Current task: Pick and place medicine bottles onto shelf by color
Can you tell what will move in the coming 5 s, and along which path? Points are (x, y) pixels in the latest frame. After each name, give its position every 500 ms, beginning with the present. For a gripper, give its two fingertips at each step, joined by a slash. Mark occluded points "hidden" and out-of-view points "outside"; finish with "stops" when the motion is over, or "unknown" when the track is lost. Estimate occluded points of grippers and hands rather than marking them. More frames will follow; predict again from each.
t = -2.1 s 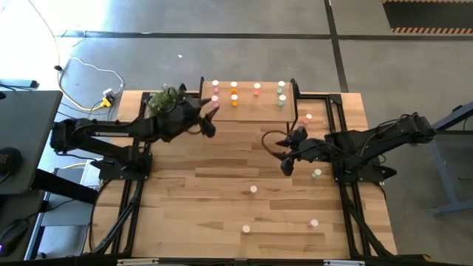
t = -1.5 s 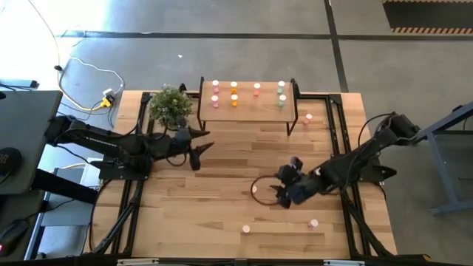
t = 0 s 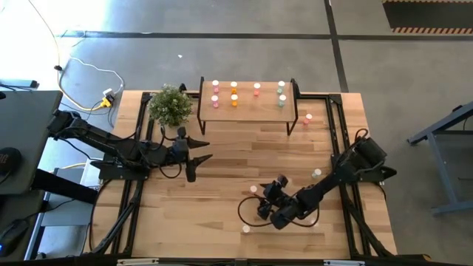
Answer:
coral medicine bottle with white cap: (253, 191) (253, 191) (253, 190) (252, 177) (256, 143) (263, 113) (262, 102) (259, 103) stops
robot's left gripper: (210, 144)/(213, 155) (210, 144)/(213, 155) (210, 144)/(213, 155) (205, 134)/(210, 144) (204, 126)/(209, 136) (203, 116)/(209, 125) (202, 110)/(208, 119) (200, 107)/(207, 115) stops
robot's right gripper: (254, 194)/(259, 185) (249, 193)/(254, 184) (250, 191)/(252, 186) (247, 182)/(249, 177) (249, 143)/(251, 138) (258, 107)/(260, 102) (258, 103)/(261, 99) (255, 104)/(257, 100) stops

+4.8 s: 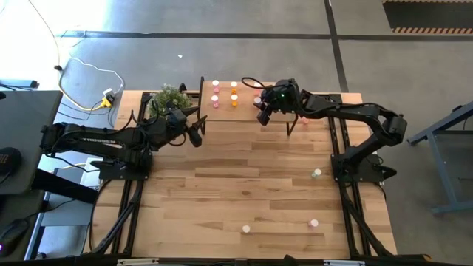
robot's left gripper: (200, 107)/(207, 115) (200, 107)/(207, 115) (200, 107)/(207, 115) (200, 107)/(207, 115) (205, 112)/(210, 121) (212, 131)/(214, 141) (216, 161)/(216, 172) (223, 188)/(221, 200) (231, 209)/(227, 220) (242, 222)/(237, 233) (247, 223)/(243, 234)
robot's right gripper: (254, 104)/(256, 100) (253, 105)/(256, 100) (252, 105)/(257, 97) (252, 97)/(258, 89) (260, 102)/(265, 92) (264, 130)/(269, 121) (268, 153)/(274, 144) (271, 166)/(276, 156) stops

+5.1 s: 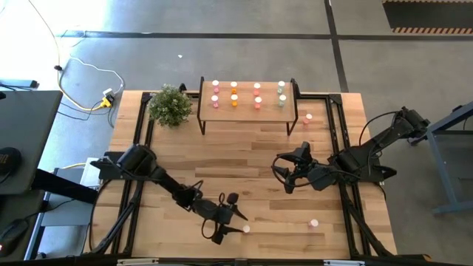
orange medicine bottle with white cap: (246, 230) (246, 230) (246, 230) (246, 230) (246, 230) (248, 227) (253, 207) (250, 169) (243, 137) (237, 123) (233, 115)
robot's left gripper: (247, 222)/(244, 232) (248, 222)/(244, 233) (251, 224)/(247, 235) (251, 225)/(247, 236) (250, 227)/(248, 234) (251, 227)/(249, 233) (259, 206)/(257, 213) (256, 165)/(255, 172) (244, 124)/(245, 131) (237, 111)/(240, 116) (235, 110)/(237, 115)
robot's right gripper: (271, 166)/(276, 156) (271, 166)/(276, 156) (271, 166)/(276, 156) (271, 166)/(276, 156) (271, 166)/(276, 156) (271, 166)/(276, 156) (271, 167)/(275, 157) (275, 151)/(280, 141) (280, 134)/(287, 124) (282, 119)/(290, 110) (283, 108)/(292, 100)

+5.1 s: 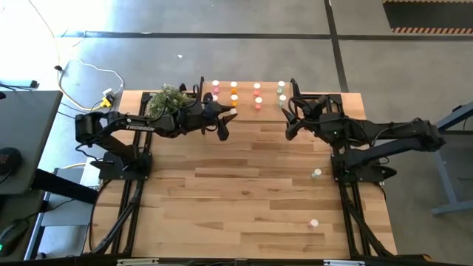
robot's left gripper: (235, 108)/(237, 114) (235, 106)/(238, 111) (235, 105)/(237, 110) (234, 105)/(237, 110) (233, 104)/(237, 111) (232, 101)/(238, 110) (232, 101)/(238, 110) (231, 97)/(238, 107) (226, 101)/(232, 113) (231, 133)/(233, 147) (227, 148)/(228, 162)
robot's right gripper: (282, 108)/(291, 100) (282, 108)/(291, 100) (282, 108)/(291, 100) (282, 108)/(291, 100) (282, 108)/(290, 100) (281, 109)/(290, 100) (281, 109)/(290, 100) (281, 108)/(290, 100) (279, 124)/(286, 115) (287, 153)/(293, 146) (292, 178)/(300, 173)

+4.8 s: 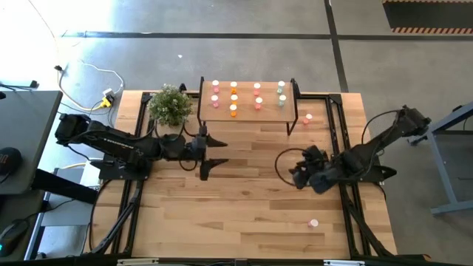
robot's left gripper: (228, 146)/(229, 160) (226, 153)/(227, 166) stops
robot's right gripper: (289, 170)/(296, 163) (298, 187)/(306, 183) (310, 187)/(320, 185) (311, 180)/(322, 178) (310, 172)/(321, 171) (312, 170)/(322, 169) (312, 170)/(321, 169) (315, 170)/(320, 170) (311, 172)/(316, 171) (295, 163)/(300, 160) (297, 133)/(302, 131)

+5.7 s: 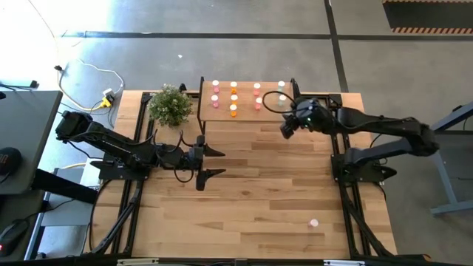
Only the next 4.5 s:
robot's right gripper: (283, 115)/(287, 112) (279, 116)/(283, 112) (281, 113)/(284, 109) (279, 114)/(283, 110) (279, 115)/(283, 111) (279, 113)/(283, 109) (278, 114)/(283, 110) (277, 115)/(284, 109) (278, 110)/(285, 104) (279, 107)/(287, 101)

